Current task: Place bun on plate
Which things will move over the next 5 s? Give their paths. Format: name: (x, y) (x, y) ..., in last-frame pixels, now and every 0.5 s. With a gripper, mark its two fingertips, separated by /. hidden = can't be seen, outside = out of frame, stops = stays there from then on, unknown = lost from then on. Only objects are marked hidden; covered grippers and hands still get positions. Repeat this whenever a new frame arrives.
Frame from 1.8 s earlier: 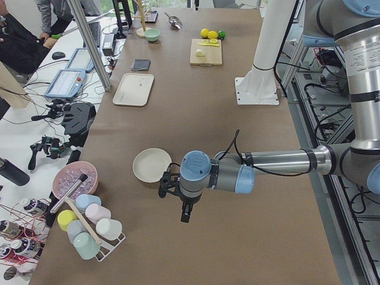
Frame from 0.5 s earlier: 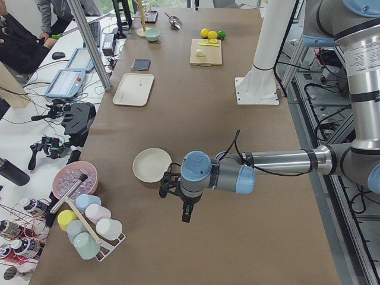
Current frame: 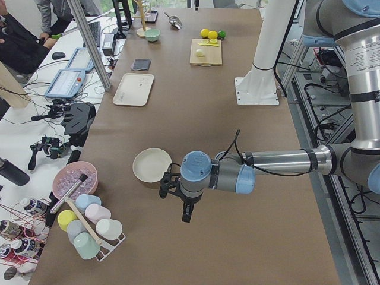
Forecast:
round cream plate: (152, 165) (152, 165) (152, 165) (152, 165) (152, 165) (152, 165) (152, 165) (152, 164) (152, 158) (153, 152) (160, 131)
left gripper: (186, 222)/(186, 219) (185, 220)/(186, 217) (185, 219)/(186, 215) (185, 217)/(185, 214) (178, 216)/(179, 213) (166, 207)/(167, 204) (151, 194)/(152, 190) (152, 187)/(153, 184) (151, 180)/(151, 177) (149, 173)/(150, 170) (159, 149)/(159, 146)
right gripper: (197, 11)/(197, 9) (197, 11)/(197, 10) (197, 11)/(197, 10) (197, 12)/(197, 11) (197, 12)/(197, 11) (197, 12)/(197, 11) (197, 13)/(197, 12) (197, 14)/(197, 13) (196, 15)/(196, 14) (194, 16)/(194, 15) (195, 25)/(195, 24)

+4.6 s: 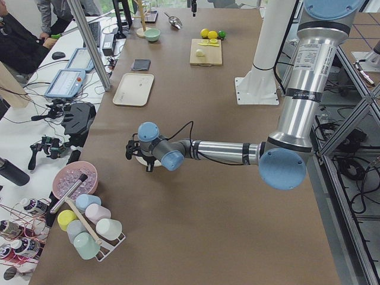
round cream plate: (153, 150) (163, 125) (173, 99) (179, 87) (182, 86) stops
pale yellow bun: (200, 53) (200, 53) (200, 53) (200, 53) (200, 53) (200, 53) (200, 53) (200, 53) (194, 57) (188, 62) (182, 68)
left gripper: (149, 172)/(150, 168) (162, 142)/(163, 139) (176, 112)/(176, 109) (183, 98)/(183, 95) (186, 96)/(186, 94) (187, 96)/(187, 94) (187, 98)/(187, 96) (187, 100)/(187, 97) (186, 106)/(186, 104) (185, 114)/(185, 111) (185, 120)/(185, 118)
right gripper: (194, 17)/(194, 15) (195, 28)/(195, 27) (196, 39)/(196, 38) (198, 47)/(198, 45) (201, 52)/(201, 50) (201, 54)/(201, 51) (200, 54)/(200, 52) (198, 55)/(198, 52) (193, 59)/(193, 56) (187, 63)/(187, 61) (182, 69)/(182, 67)

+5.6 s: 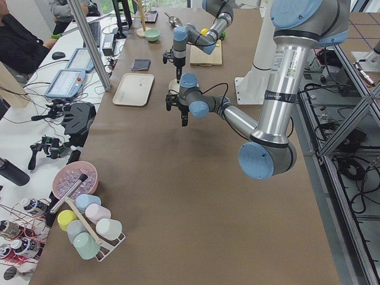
left gripper: (185, 126)/(185, 123) (184, 126)/(185, 123) (184, 125)/(185, 123) (179, 136)/(179, 133) (169, 155)/(169, 152) (172, 191)/(173, 187) (182, 207)/(182, 203) stops
right gripper: (179, 83)/(179, 81) (179, 85)/(179, 83) (180, 87)/(180, 85) (181, 73)/(181, 70) (181, 45)/(181, 43) (183, 20)/(183, 19) (188, 8)/(188, 7) (189, 8)/(189, 7) (189, 8)/(189, 7) (194, 8)/(194, 7) (197, 8)/(197, 7)

